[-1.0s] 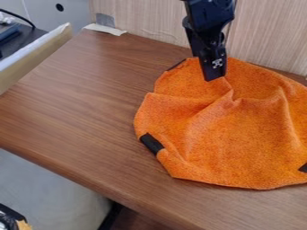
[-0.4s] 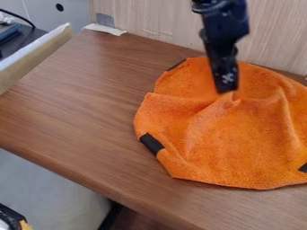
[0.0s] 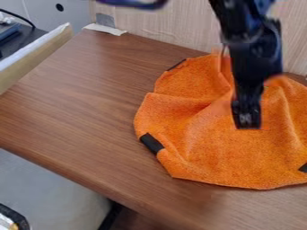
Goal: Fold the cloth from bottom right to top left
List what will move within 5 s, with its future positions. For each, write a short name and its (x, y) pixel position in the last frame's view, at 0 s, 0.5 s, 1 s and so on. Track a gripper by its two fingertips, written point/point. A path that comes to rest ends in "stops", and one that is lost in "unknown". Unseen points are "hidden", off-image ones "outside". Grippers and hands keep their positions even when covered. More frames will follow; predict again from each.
orange cloth: (230, 123) (230, 123) (230, 123) (231, 123) (229, 121) (222, 111) (217, 100) (213, 92) (208, 89) stops
black robot gripper: (248, 128)/(249, 116) (255, 171)/(257, 155) (257, 200)/(260, 181) (260, 193)/(263, 183) (257, 184)/(260, 176) (252, 146)/(254, 139) (228, 102)/(230, 97) (203, 71)/(204, 67) (193, 79)/(195, 75) (191, 86)/(193, 81) (195, 81)/(198, 75)

